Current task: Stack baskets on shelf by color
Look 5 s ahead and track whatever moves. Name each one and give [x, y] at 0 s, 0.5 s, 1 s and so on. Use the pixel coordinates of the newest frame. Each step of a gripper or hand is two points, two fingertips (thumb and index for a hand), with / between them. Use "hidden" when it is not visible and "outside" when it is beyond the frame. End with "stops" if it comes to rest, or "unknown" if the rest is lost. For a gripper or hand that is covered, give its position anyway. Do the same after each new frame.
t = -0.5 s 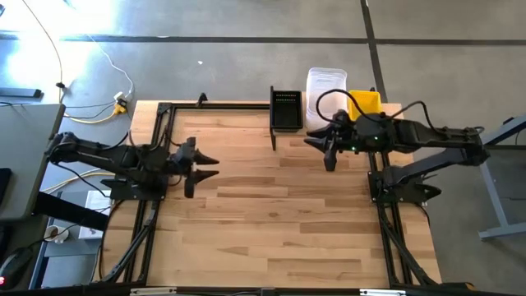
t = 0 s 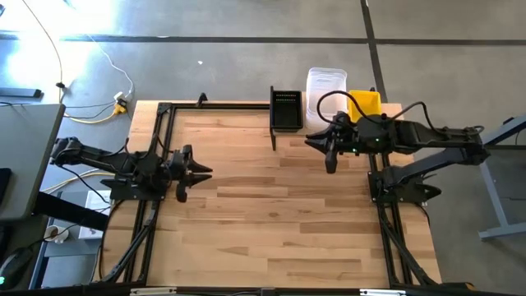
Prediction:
human hand: outside outside outside outside outside outside outside outside outside [8, 250]/[21, 250] [2, 260]/[17, 254]
robot's right gripper: [304, 141]/[305, 138] [324, 135]/[324, 135] [337, 138]/[337, 138] [341, 150]/[341, 150] [333, 162]/[333, 162] [329, 167]/[329, 167] stops

